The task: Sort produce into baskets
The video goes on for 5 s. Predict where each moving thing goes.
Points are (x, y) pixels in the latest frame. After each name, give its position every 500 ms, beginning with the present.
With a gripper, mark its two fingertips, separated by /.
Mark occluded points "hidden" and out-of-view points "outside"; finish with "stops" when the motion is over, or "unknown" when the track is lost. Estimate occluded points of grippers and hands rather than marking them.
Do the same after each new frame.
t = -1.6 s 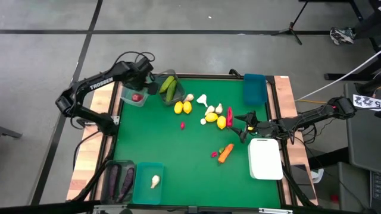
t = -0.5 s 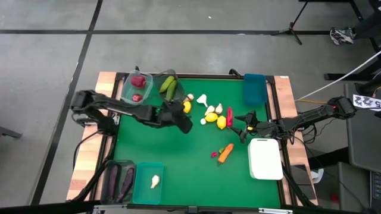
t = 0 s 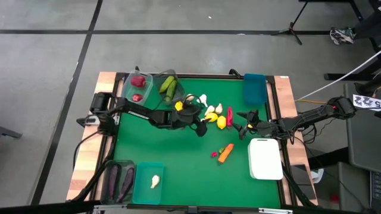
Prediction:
yellow lemon: (211, 117) (211, 117) (211, 117) (209, 115) (211, 112) (220, 119) (226, 109) (227, 86) (235, 88) (239, 91) (239, 93)
robot's left gripper: (205, 109)/(211, 119) (206, 103)/(212, 114) (211, 109)/(215, 119) (208, 110)/(212, 118) (210, 110)/(213, 115) (221, 117)/(223, 123) (229, 114)/(231, 121) (229, 85)/(232, 91) (241, 83)/(241, 90) (243, 88)/(242, 96) (244, 91)/(243, 99)
robot's right gripper: (231, 122)/(237, 114) (231, 122)/(237, 114) (231, 123)/(237, 114) (231, 123)/(237, 114) (231, 123)/(237, 114) (236, 111)/(246, 105) (247, 91)/(259, 88) (260, 78)/(274, 74) (254, 92)/(259, 80) (244, 98)/(250, 83) (240, 96)/(247, 82)

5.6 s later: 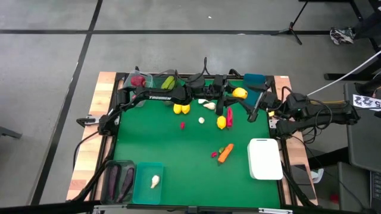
yellow lemon: (239, 93) (239, 94) (239, 95) (239, 95) (239, 94) (252, 85) hidden hidden hidden hidden (249, 91)
robot's left gripper: (244, 92)/(243, 100) (244, 93)/(243, 101) (244, 94)/(243, 101) (244, 93)/(243, 103) (243, 97)/(242, 110) (235, 99)/(237, 111) (232, 103)/(234, 114) (225, 104)/(230, 115) (225, 104)/(229, 115) (223, 106)/(226, 117) (188, 105)/(192, 117)
robot's right gripper: (237, 98)/(243, 85) (238, 96)/(242, 88) (238, 96)/(240, 90) (238, 96)/(240, 90) (238, 95)/(241, 89) (247, 84)/(251, 80) (262, 76)/(268, 75) (257, 78)/(262, 77) (252, 83)/(257, 82) (247, 83)/(257, 80) (252, 77)/(261, 73)

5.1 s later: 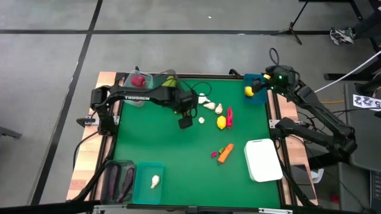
yellow lemon: hidden (186, 107) (186, 107) hidden hidden hidden hidden hidden hidden (205, 121) (206, 121)
small round garlic: (201, 120) (201, 120) (201, 120) (201, 120) (201, 120) (201, 120) (201, 120) hidden hidden (214, 125) (214, 125)
robot's left gripper: (188, 106)/(190, 118) (185, 98)/(191, 109) (184, 97)/(190, 108) (185, 95)/(191, 107) (186, 94)/(190, 105) (190, 103)/(191, 106) (188, 100)/(188, 100) (189, 104)/(189, 104) (197, 114)/(197, 114) (178, 106)/(178, 106) (177, 105)/(177, 105)

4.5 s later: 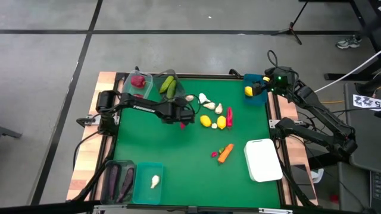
yellow lemon: hidden hidden hidden hidden hidden hidden hidden (215, 111) (222, 110) (224, 107) (225, 107)
robot's left gripper: (178, 106)/(178, 106) (177, 105)/(177, 105) (198, 124)/(198, 124) (199, 119)/(200, 121) (197, 116)/(200, 124) (193, 117)/(198, 126) (195, 120)/(198, 124) (211, 112)/(213, 118) (224, 106)/(225, 114) (226, 104)/(226, 113) (226, 104)/(227, 112)
robot's right gripper: (253, 81)/(262, 77) (253, 81)/(262, 78) (253, 81)/(262, 78) (253, 82)/(262, 79) (251, 85)/(260, 82) (251, 86)/(260, 82) (250, 86)/(258, 83) (247, 92)/(248, 83) (266, 108)/(265, 95) (263, 102)/(262, 87) (247, 114)/(241, 99)

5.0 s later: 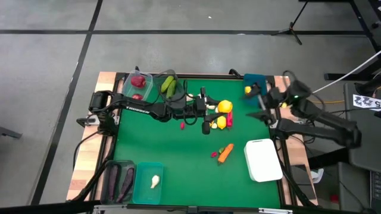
yellow lemon: (225, 107) (224, 106) (224, 108) (224, 109) (224, 109) (227, 106) (241, 92) (255, 83) (259, 90) (258, 97) (258, 97)
robot's left gripper: (226, 104)/(227, 112) (226, 105)/(227, 113) (226, 106)/(227, 115) (226, 106)/(227, 115) (226, 107)/(227, 115) (226, 107)/(226, 117) (218, 99)/(221, 112) (216, 96)/(220, 108) (216, 97)/(219, 109) (211, 104)/(214, 116) (207, 115)/(212, 125)
robot's right gripper: (247, 114)/(241, 99) (231, 119)/(228, 103) (234, 112)/(233, 95) (224, 117)/(222, 101) (224, 115)/(223, 103) (223, 113)/(222, 104) (229, 100)/(231, 92) (254, 77)/(261, 75) (257, 82)/(266, 81) (252, 84)/(262, 83) (250, 84)/(259, 83)

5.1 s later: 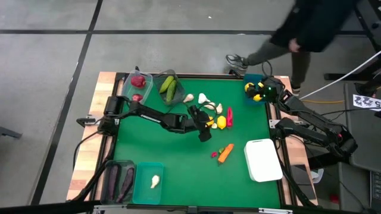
yellow lemon: (208, 122) (208, 121) (212, 115) (215, 109) (220, 107) stops
robot's left gripper: (207, 115)/(212, 125) (206, 118)/(211, 128) (207, 120)/(210, 126) (213, 111)/(216, 118) (220, 103)/(223, 112) stops
robot's right gripper: (250, 84)/(259, 83) (249, 86)/(259, 84) (248, 86)/(257, 84) (237, 89)/(239, 82) (253, 106)/(249, 92) (235, 113)/(231, 99) (227, 114)/(224, 97) (227, 112)/(225, 96) (225, 112)/(222, 96) (225, 113)/(222, 98) (224, 110)/(222, 101)

